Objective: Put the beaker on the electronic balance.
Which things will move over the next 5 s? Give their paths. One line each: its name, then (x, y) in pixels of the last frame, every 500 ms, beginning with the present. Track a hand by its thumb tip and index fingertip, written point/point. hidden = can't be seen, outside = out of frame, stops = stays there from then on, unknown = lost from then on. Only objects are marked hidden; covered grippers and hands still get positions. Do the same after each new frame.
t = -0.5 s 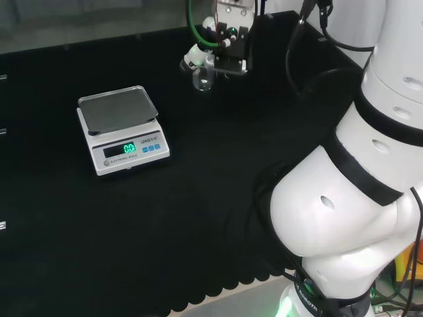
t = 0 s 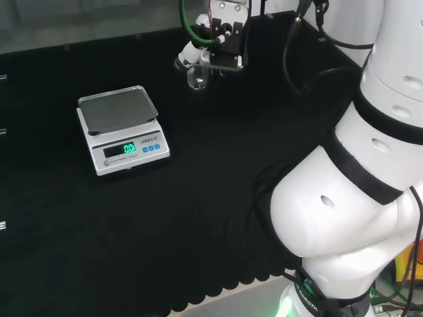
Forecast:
clear glass beaker: (198, 75) (185, 74) (172, 73) (155, 79) (138, 87) (121, 95) (116, 100) (116, 102) (118, 101) stops
five-fingered robot hand: (180, 67)/(211, 71) (166, 66)/(198, 69) (153, 65)/(184, 68) (137, 72)/(168, 73) (120, 81)/(151, 80) (104, 89)/(134, 88) (98, 95)/(129, 93) (97, 99)/(128, 96) (99, 99)/(130, 96) (99, 101)/(130, 98) (98, 102)/(129, 100)

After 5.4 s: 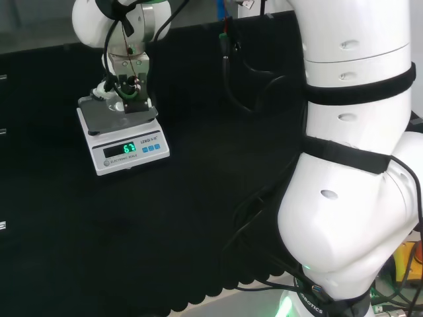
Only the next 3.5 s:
five-fingered robot hand: (93, 96)/(127, 98) (91, 96)/(125, 98) (94, 99)/(126, 101) (95, 102)/(127, 103) (91, 102)/(128, 105) (83, 102)/(128, 104) (81, 87)/(129, 90) (90, 75)/(136, 80)

